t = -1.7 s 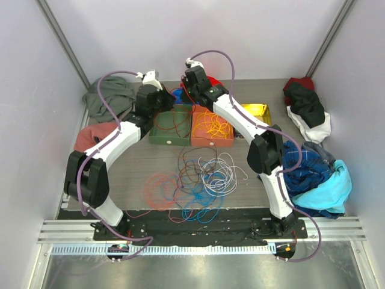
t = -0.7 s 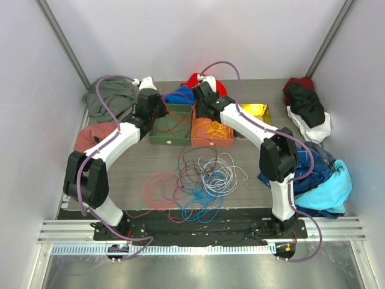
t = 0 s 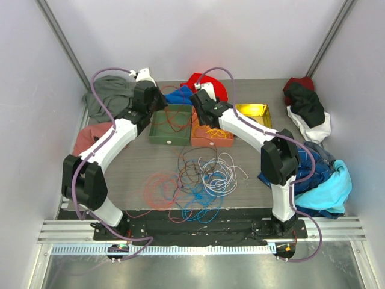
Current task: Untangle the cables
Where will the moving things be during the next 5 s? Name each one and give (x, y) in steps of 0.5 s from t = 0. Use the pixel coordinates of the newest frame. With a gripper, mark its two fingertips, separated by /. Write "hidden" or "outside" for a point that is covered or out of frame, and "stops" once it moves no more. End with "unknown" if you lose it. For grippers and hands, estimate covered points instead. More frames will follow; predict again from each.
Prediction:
red cable: (173, 115) (173, 119) (172, 123) (171, 126) (170, 126) stops
robot's left gripper: (163, 98)/(164, 98) (167, 106)/(168, 106) (159, 111)/(174, 107) (148, 107)/(168, 101) (142, 121)/(161, 114) (170, 100)/(172, 99) (202, 125)/(202, 125) (208, 128)/(208, 128) (191, 121)/(191, 121) (175, 117)/(175, 117) (168, 104)/(168, 104)
robot's right gripper: (207, 119)/(218, 117) (195, 103)/(206, 101) (195, 111)/(206, 108) (198, 116)/(208, 112) (207, 105)/(219, 104) (221, 125)/(223, 125) (226, 124)/(227, 124) (228, 131)/(228, 131) stops

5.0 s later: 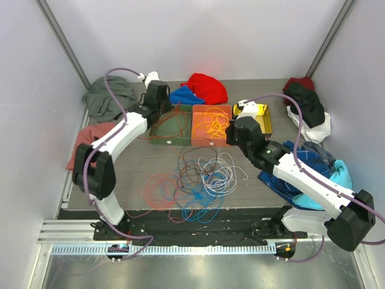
robot's left gripper: (168, 104)/(168, 104) (141, 112)/(158, 106) (134, 142)/(154, 133) (137, 146)/(152, 135) (143, 126)/(143, 125) (172, 111)/(172, 110) (178, 119)/(179, 119) (151, 107)/(171, 99) (144, 142)/(164, 137) (152, 162)/(171, 158) (146, 173)/(166, 169)
robot's right gripper: (228, 130)/(228, 130) (229, 129)/(229, 129) (229, 131)/(229, 131) (229, 131)/(229, 131) (229, 132)/(230, 132) (229, 133)/(230, 133) (230, 133)/(230, 133) (230, 133)/(230, 133) (231, 144)/(240, 144) (229, 156)/(237, 156) (229, 160)/(236, 159)

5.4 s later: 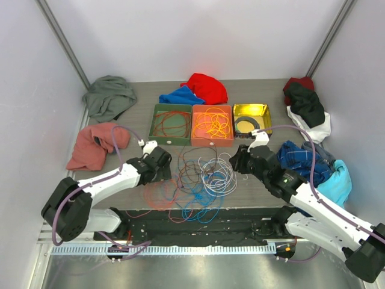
pink cable: (165, 196) (164, 195) (164, 180) (163, 162) (171, 148) (170, 149) (170, 151) (169, 152) (189, 139) (224, 112) (213, 132)
orange cable: (161, 191) (161, 191) (161, 191) (160, 190) (162, 190) (162, 190) (162, 190) (163, 190) (167, 186) (180, 181) (192, 190)
robot's left gripper: (147, 178)/(165, 174) (153, 168)/(153, 168) (142, 114)/(142, 114) (145, 67)/(145, 67) (174, 49)/(174, 49) (178, 53)/(178, 53) (174, 58)/(174, 58) (171, 60)/(171, 60) (153, 77)/(153, 77) (103, 91)/(103, 91) (95, 94)/(95, 94)
robot's right gripper: (230, 160)/(237, 159) (231, 160)/(238, 159) (236, 153)/(242, 153) (234, 151)/(240, 151) (210, 151)/(219, 149) (182, 184)/(189, 177) (177, 185)/(188, 178) (167, 178)/(175, 172) (194, 148)/(194, 148) (281, 115)/(282, 115) (289, 126)/(289, 126)

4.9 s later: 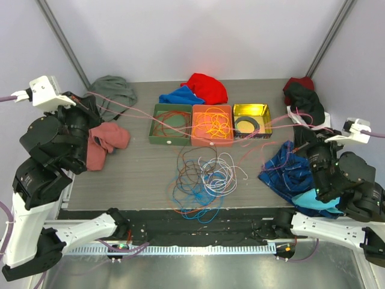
pink cable: (212, 128) (215, 142) (209, 143) (195, 132) (195, 125) (198, 121) (200, 131) (201, 140) (203, 144) (206, 147) (206, 148)
robot's left gripper: (95, 94)/(95, 94) (101, 93)/(102, 93) (127, 71)/(127, 71) (135, 37)/(135, 37) (136, 13)/(136, 13) outside (147, 19)/(147, 19) (153, 61)/(153, 61) (152, 77)/(153, 77) (160, 95)/(160, 94) (161, 100)/(165, 99)
robot's right gripper: (295, 124)/(295, 124) (252, 137)/(252, 137) (242, 147)/(242, 147) (238, 155)/(238, 155) (236, 155)/(236, 155) (232, 156)/(232, 156) (234, 156)/(234, 156) (234, 158)/(234, 158) (234, 160)/(234, 160) stops

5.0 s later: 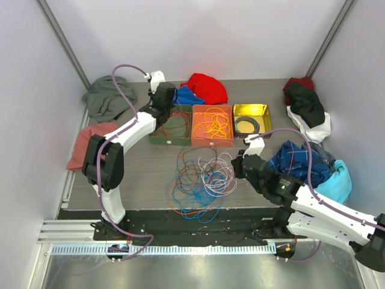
pink cable: (206, 148) (207, 149) (208, 136) (209, 122) (207, 122) (206, 123) (204, 121) (197, 111) (189, 101) (183, 101) (179, 106)
robot's left gripper: (160, 101)/(166, 99) (143, 99)/(163, 93) (137, 112)/(157, 105) (140, 138)/(157, 132) (164, 134)/(177, 137) (179, 123)/(192, 127) (173, 100)/(173, 100) (131, 47)/(132, 47) (153, 26)/(153, 26) (153, 11)/(153, 11) (145, 4)/(146, 4)
robot's right gripper: (234, 161)/(234, 161) (234, 161)/(234, 161) (232, 154)/(232, 154) (204, 88)/(204, 88) (190, 87)/(190, 87) (192, 95)/(192, 95) (206, 111)/(220, 108) (224, 130)/(239, 128) (232, 150)/(248, 149) (232, 171)/(248, 169) (228, 176)/(244, 174)

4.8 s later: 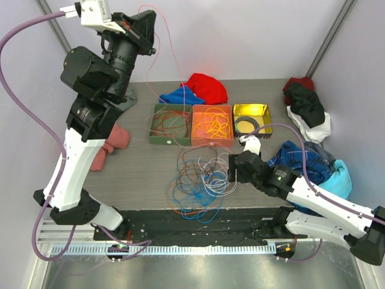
pink cable: (179, 108) (181, 103) (187, 101) (204, 101) (213, 116) (215, 130) (216, 138) (217, 142) stops
robot's left gripper: (153, 11)/(153, 11) outside (116, 1)/(117, 1) (135, 18)/(135, 18) (195, 70)/(195, 70) (205, 109)/(206, 110) (208, 115)/(208, 116) (214, 118)/(215, 121) (218, 120)/(219, 124) stops
robot's right gripper: (230, 172)/(245, 170) (225, 184)/(240, 183) (236, 149)/(252, 150) (288, 116)/(304, 120) (249, 114)/(268, 115) (239, 117)/(258, 117) (231, 117)/(249, 117) (227, 118)/(245, 117) stops

